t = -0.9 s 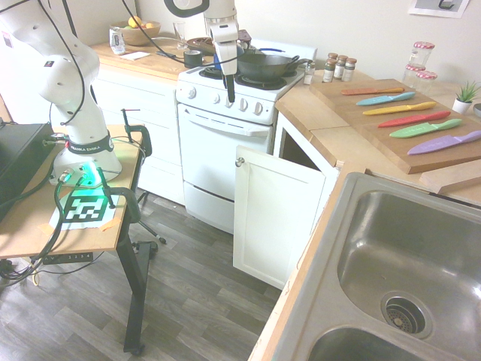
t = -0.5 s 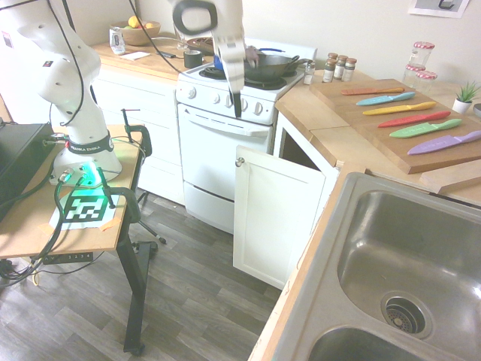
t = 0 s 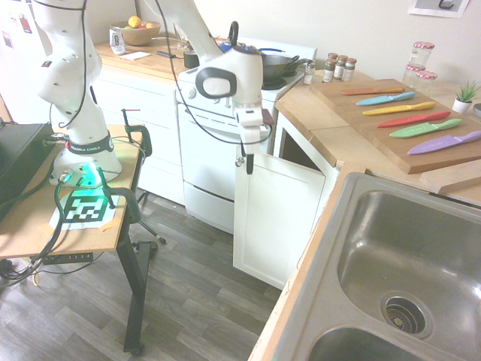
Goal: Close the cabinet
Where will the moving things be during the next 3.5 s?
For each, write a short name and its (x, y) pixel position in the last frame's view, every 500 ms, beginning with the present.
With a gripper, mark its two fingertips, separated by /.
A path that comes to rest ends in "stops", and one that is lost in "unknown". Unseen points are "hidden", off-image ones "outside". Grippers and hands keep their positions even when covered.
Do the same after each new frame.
white cabinet door: (273, 220) (273, 220) (273, 220) (273, 220) (273, 220) (275, 219) (284, 213) (291, 211)
gripper: (249, 168)/(246, 155) (255, 176)/(249, 165) (258, 173)/(252, 163) (257, 169)/(254, 165) (255, 168)/(255, 168) (258, 162)/(258, 162) (271, 141)/(271, 141) (274, 139)/(274, 139)

